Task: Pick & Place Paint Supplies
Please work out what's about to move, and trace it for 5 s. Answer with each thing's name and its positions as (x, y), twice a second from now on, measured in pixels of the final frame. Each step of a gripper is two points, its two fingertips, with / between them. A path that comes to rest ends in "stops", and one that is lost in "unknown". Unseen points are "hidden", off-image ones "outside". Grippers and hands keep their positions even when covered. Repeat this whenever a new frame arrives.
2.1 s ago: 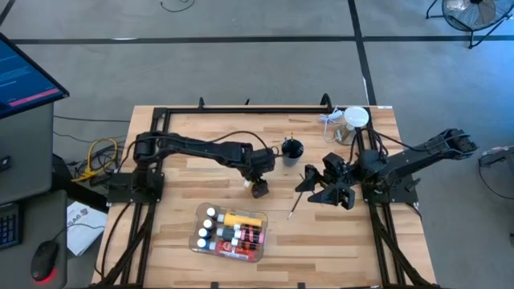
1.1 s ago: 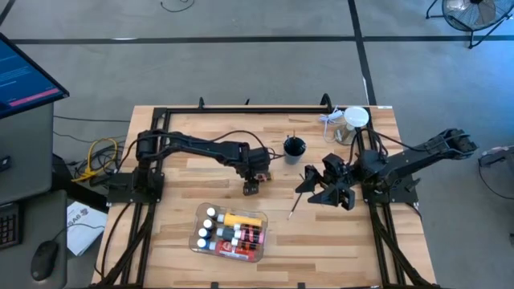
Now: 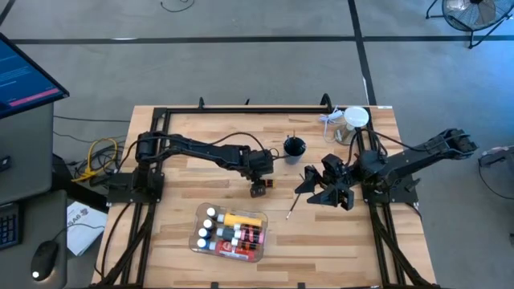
amber paint bottle with white cap: (260, 183) (260, 183) (260, 183) (260, 182) (249, 185) (223, 197) (216, 220) (217, 232) stops
robot's left gripper: (263, 175)/(265, 185) (259, 177)/(262, 187) (262, 178)/(265, 187) (262, 180)/(265, 185) (260, 176)/(261, 178) (224, 188)/(226, 189) (221, 222)/(223, 223) (220, 227)/(222, 228) (218, 231)/(220, 231) (215, 230)/(217, 231) (215, 232)/(220, 234)
robot's right gripper: (306, 201)/(295, 192) (306, 200)/(295, 192) (305, 197)/(294, 189) (305, 197)/(294, 189) (304, 197)/(294, 189) (303, 196)/(293, 187) (296, 181)/(288, 176) (293, 171)/(287, 167) (289, 162)/(285, 159) (289, 165)/(285, 161) (290, 168)/(285, 164)

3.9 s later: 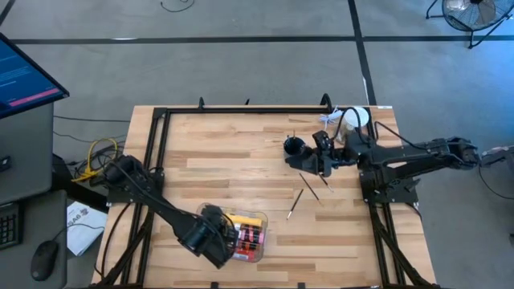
amber paint bottle with white cap: (216, 234) (216, 235) (217, 235) (217, 235) (216, 236) (216, 236) (215, 236) (215, 235) (210, 244) (209, 246) (206, 246)
clear plastic tray of paints: (229, 232) (229, 232) (230, 233) (230, 233) (230, 233) (230, 233) (229, 233) (228, 233) (225, 239) (225, 241) (221, 241)
robot's left gripper: (218, 231)/(220, 231) (216, 230)/(218, 231) (215, 232)/(220, 234) (217, 229)/(222, 231) (227, 197)/(231, 201) (229, 163)/(232, 168) (244, 189)/(245, 193) (229, 203)/(229, 203) (217, 217)/(217, 217) (224, 197)/(224, 197) (230, 189)/(230, 189)
robot's right gripper: (289, 165)/(285, 161) (289, 164)/(285, 161) (290, 168)/(285, 164) (290, 169)/(285, 165) (291, 175)/(286, 170) (298, 215)/(294, 211) (278, 242)/(282, 239) (262, 245)/(262, 245) (255, 233)/(255, 233) (269, 230)/(269, 230) (265, 238)/(265, 238)

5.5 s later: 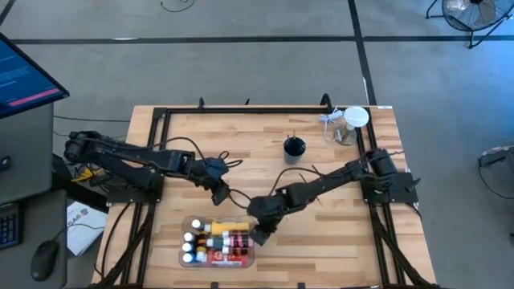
amber paint bottle with white cap: (202, 246) (197, 246) (191, 258) (186, 269) (186, 269) (184, 266) (175, 252) (172, 246) (172, 246) (170, 247) (167, 248)
clear plastic tray of paints: (217, 242) (212, 241) (206, 250) (201, 259) (201, 259) (199, 257) (189, 246) (186, 242) (186, 242) (183, 242) (180, 243)
robot's left gripper: (230, 189)/(230, 189) (217, 205)/(217, 205) (211, 222)/(211, 222) (209, 226)/(209, 226) (208, 230)/(208, 230) (183, 245)/(183, 245) (180, 234)/(180, 234) (196, 226)/(196, 226) (218, 214)/(218, 214) (229, 221)/(229, 221) (221, 220)/(221, 220)
robot's right gripper: (255, 240)/(255, 240) (251, 234)/(251, 234) (242, 234)/(242, 234) (234, 239)/(234, 239) (240, 228)/(240, 228) (240, 226)/(240, 226) (241, 227)/(241, 227) (240, 226)/(240, 226) (240, 225)/(240, 225) (255, 208)/(255, 208) (263, 198)/(263, 198)

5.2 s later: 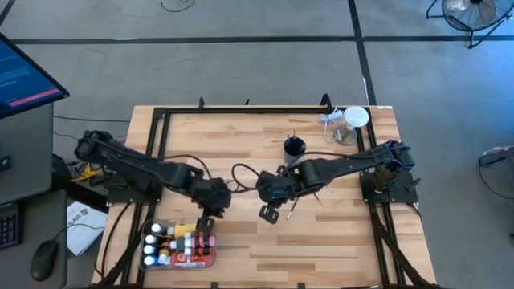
robot's left gripper: (222, 216)/(222, 216) (221, 194)/(221, 194) (221, 188)/(221, 188) (226, 188)/(226, 188) (235, 187)/(235, 187) (240, 189)/(240, 189) (241, 186)/(241, 186) (242, 185)/(242, 185) (242, 185)/(242, 185) (243, 180)/(243, 180) (244, 172)/(244, 172)
robot's right gripper: (264, 198)/(264, 198) (268, 186)/(268, 186) (245, 174)/(245, 174) (240, 174)/(241, 171) (229, 183)/(234, 170) (225, 187)/(231, 174) (226, 187)/(232, 175) (228, 186)/(231, 180) (229, 185)/(230, 183) (231, 187)/(232, 185) (236, 197)/(237, 195)

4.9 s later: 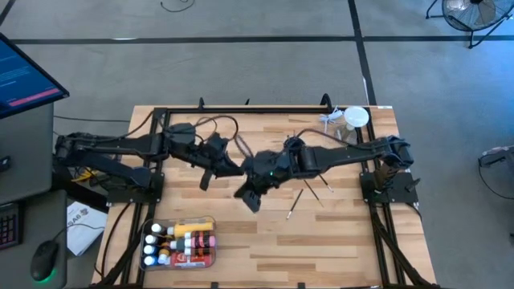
robot's left gripper: (244, 174)/(244, 174) (235, 165)/(235, 165) (230, 167)/(230, 167) (216, 173)/(216, 173) (214, 172)/(214, 172) (220, 175)/(220, 175) (232, 179)/(232, 179) stops
robot's right gripper: (234, 194)/(235, 192) (240, 200)/(240, 200) (248, 189)/(248, 189) (255, 177)/(255, 177) (254, 168)/(254, 168) (281, 177)/(281, 177) (309, 190)/(309, 190) (337, 198)/(337, 198) (331, 194)/(338, 190) (329, 190)/(339, 184) (330, 195)/(340, 189)

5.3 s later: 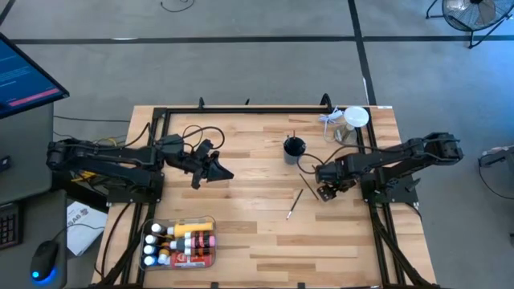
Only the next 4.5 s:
thin black paintbrush: hidden hidden hidden hidden hidden hidden hidden hidden (312, 162) (303, 154)
robot's right gripper: (329, 195)/(340, 189) (329, 195)/(337, 191) (328, 191)/(334, 189) (328, 191)/(332, 190) (330, 191)/(330, 191) (324, 192)/(324, 192) (317, 197)/(317, 197) (320, 197)/(320, 197) (317, 168)/(317, 168) (309, 159)/(309, 159)

